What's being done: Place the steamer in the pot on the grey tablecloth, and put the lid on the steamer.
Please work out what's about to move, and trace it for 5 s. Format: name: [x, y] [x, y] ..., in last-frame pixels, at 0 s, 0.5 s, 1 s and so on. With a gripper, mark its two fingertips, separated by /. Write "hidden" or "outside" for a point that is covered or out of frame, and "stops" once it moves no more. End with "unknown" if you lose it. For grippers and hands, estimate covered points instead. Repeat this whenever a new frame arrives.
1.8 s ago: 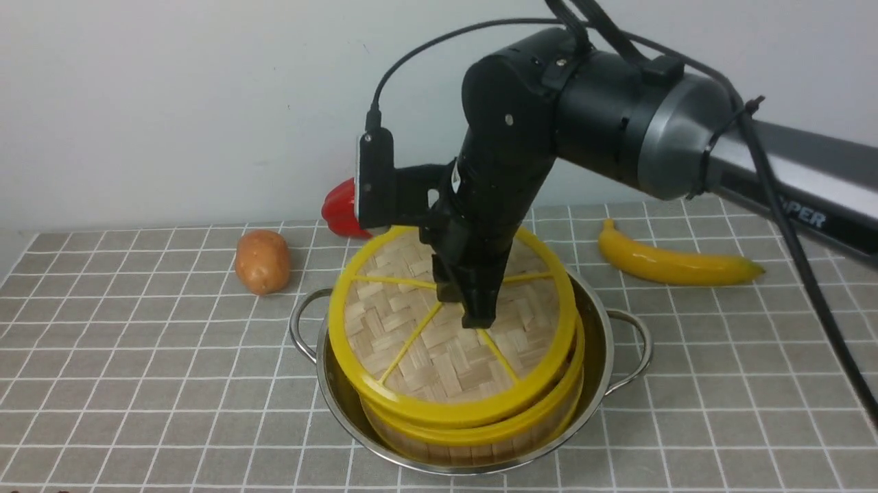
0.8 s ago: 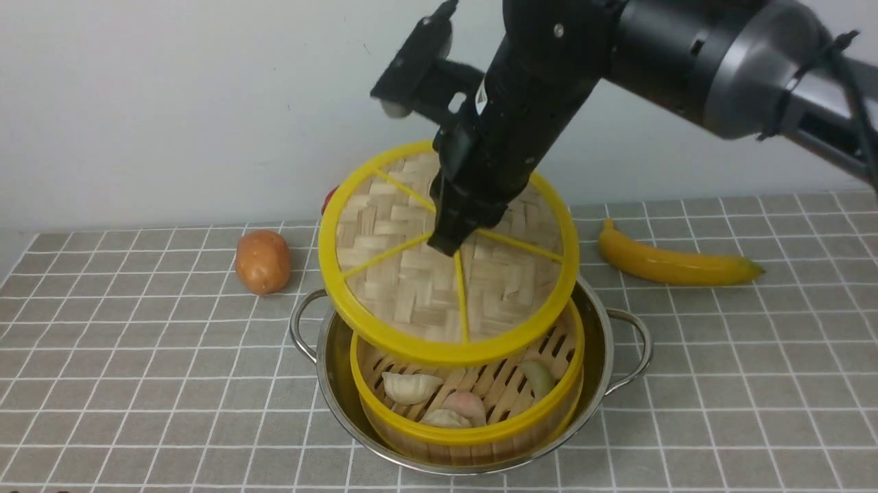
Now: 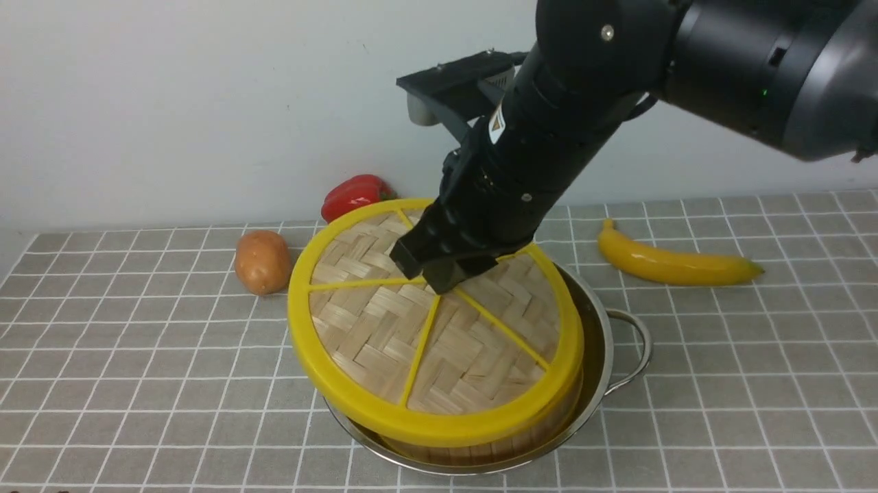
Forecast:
yellow-rimmed woven bamboo lid: [435, 320] [447, 296] [435, 246] [427, 192] [508, 289] [487, 299] [471, 312] [466, 327] [469, 340] stops
robot's right gripper: [439, 278]/[454, 270] [457, 253]/[471, 245] [442, 213]/[455, 205] [437, 158]/[450, 153] [509, 249]/[523, 241] [480, 258]/[491, 247] [467, 288]/[475, 277] [462, 297]/[469, 285] [467, 305]/[474, 293] [466, 308]/[470, 295] [464, 311]/[464, 297]

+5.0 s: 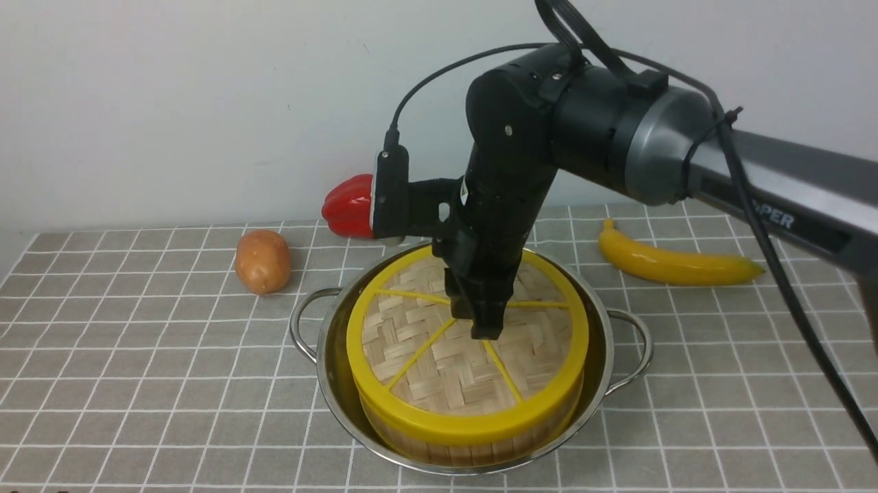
yellow-rimmed woven bamboo lid: [466, 342] [465, 342] [464, 341] [456, 316] [456, 310] [466, 309] [470, 314] [470, 325] [469, 335] stops
robot's right gripper: [464, 311]/[464, 297] [459, 314]/[456, 300] [455, 313]/[453, 299] [459, 291]/[457, 277] [461, 284]/[459, 271] [471, 273]/[473, 259] [466, 301]/[467, 288] [463, 294]/[463, 281] [464, 306]/[465, 293] stops

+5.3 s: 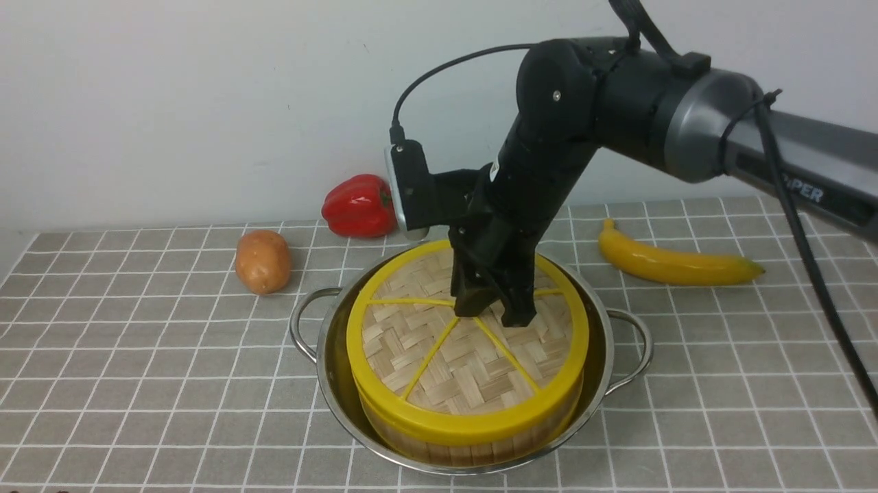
robot's right gripper: [465, 309]/[462, 296] [457, 309]/[453, 296] [456, 308]/[452, 295] [452, 306]/[449, 285] [470, 197]/[483, 156] outside outside outside outside [764, 58]/[795, 53] outside

